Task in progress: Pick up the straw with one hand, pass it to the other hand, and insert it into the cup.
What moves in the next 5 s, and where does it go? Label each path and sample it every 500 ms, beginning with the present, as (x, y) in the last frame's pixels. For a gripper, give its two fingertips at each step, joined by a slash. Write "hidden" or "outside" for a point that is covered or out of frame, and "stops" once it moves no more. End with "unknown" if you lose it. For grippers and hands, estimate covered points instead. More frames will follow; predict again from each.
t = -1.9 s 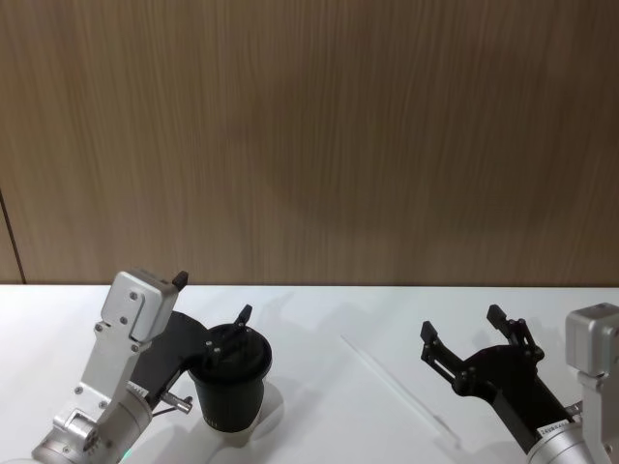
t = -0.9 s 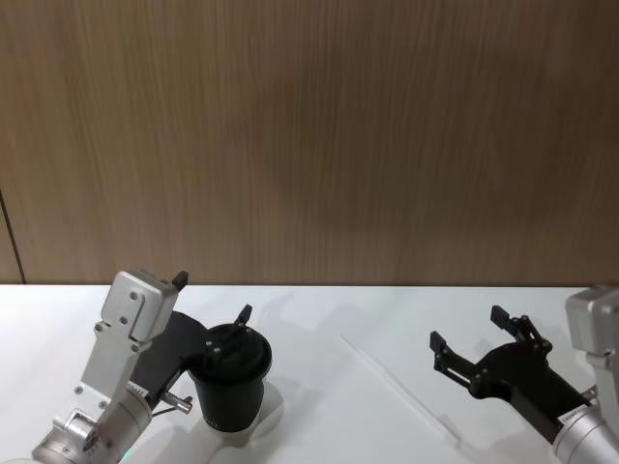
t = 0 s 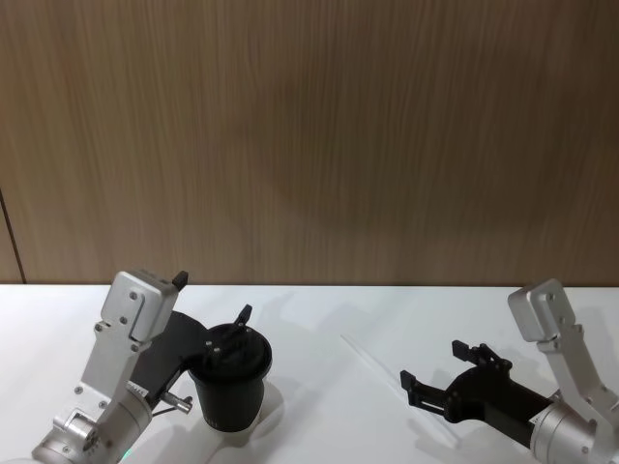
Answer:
white straw: (400, 387) (400, 387) (400, 387) (400, 387) (400, 387) (400, 387) (400, 387) (397, 387) (395, 382) (393, 329) (378, 252)
right gripper: (404, 374)/(456, 344) (404, 387)/(454, 357) (405, 396)/(453, 365) (405, 404)/(453, 373) (405, 412)/(452, 380) (406, 416)/(448, 386) (412, 414)/(437, 396) (423, 413)/(430, 407) (426, 407)/(429, 403) (426, 362)/(431, 358) (413, 299)/(418, 294)

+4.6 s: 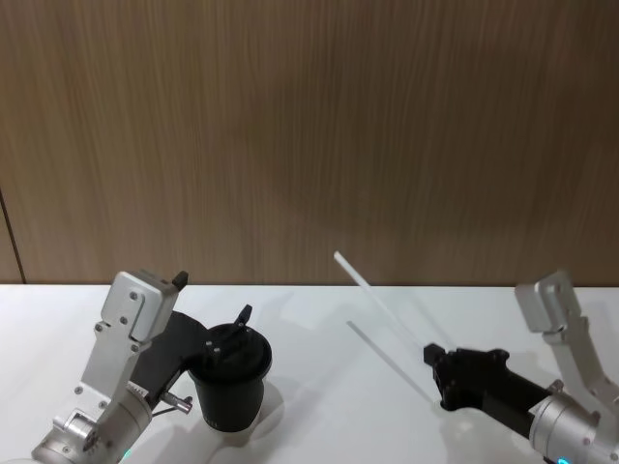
white straw: (393, 316) (374, 236) (345, 186) (304, 160) (284, 160) (281, 160) (278, 161) stops
left gripper: (184, 274)/(249, 307) (184, 274)/(249, 307) (184, 274)/(249, 307) (184, 274)/(249, 307) (184, 274)/(249, 307) (189, 246)/(253, 278) (195, 219)/(258, 248) (200, 187)/(261, 210) (204, 154)/(259, 170) (212, 140)/(261, 143) (226, 138)/(272, 135)
right gripper: (427, 351)/(431, 347) (410, 286)/(415, 281) (383, 242)/(388, 237) (346, 218)/(351, 212) (327, 217)/(332, 212) (324, 218)/(329, 213) (321, 219)/(326, 214) stops

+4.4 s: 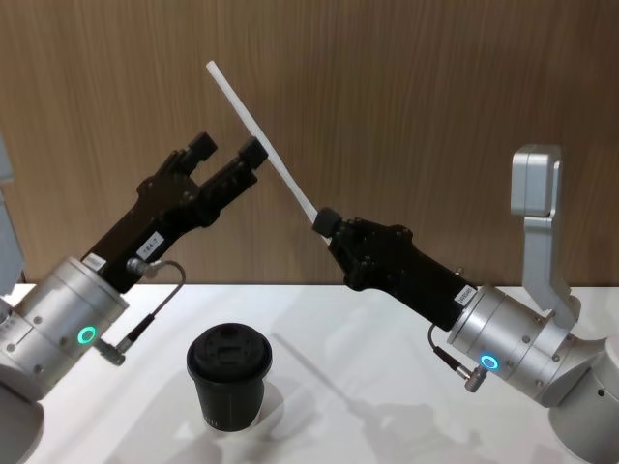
white straw: (276, 161) (276, 161) (276, 161) (276, 161) (276, 161) (274, 161) (269, 163) (262, 167) (255, 172) (243, 181) (223, 200)
left gripper: (209, 140)/(259, 145) (223, 139)/(270, 137) (237, 137)/(280, 129) (247, 136)/(286, 126) (254, 134)/(283, 126) (265, 130)/(270, 129) (258, 134)/(262, 132) (254, 137)/(258, 137) (249, 140)/(253, 141) (240, 150)/(244, 152) (224, 169)/(228, 172)
right gripper: (319, 219)/(324, 215) (319, 219)/(324, 215) (319, 219)/(324, 215) (319, 219)/(324, 215) (319, 219)/(324, 215) (319, 219)/(324, 215) (319, 218)/(324, 214) (309, 223)/(329, 210) (298, 227)/(334, 205) (292, 229)/(338, 203) (292, 229)/(338, 203)

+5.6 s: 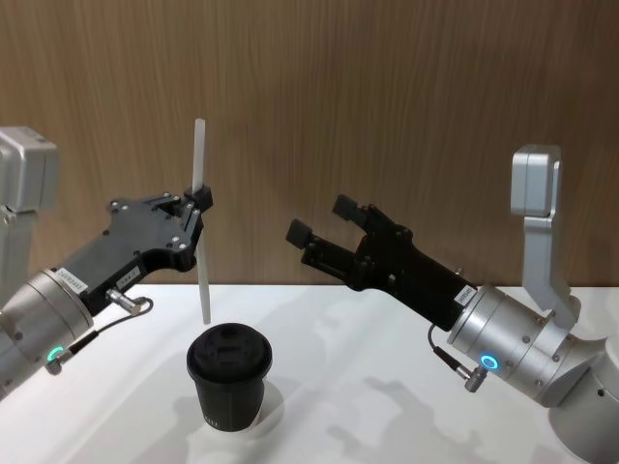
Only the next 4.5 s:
white straw: (200, 221) (201, 229) (210, 232) (218, 235) (225, 238) (228, 243) (228, 255) (226, 280) (224, 304) (222, 319)
left gripper: (205, 192)/(208, 195) (206, 200)/(209, 204) (215, 204)/(218, 207) (223, 205)/(226, 209) (230, 210)/(233, 213) (233, 214)/(236, 218) (229, 219)/(238, 226) (216, 225)/(241, 239) (204, 230)/(243, 252) (196, 234)/(245, 260)

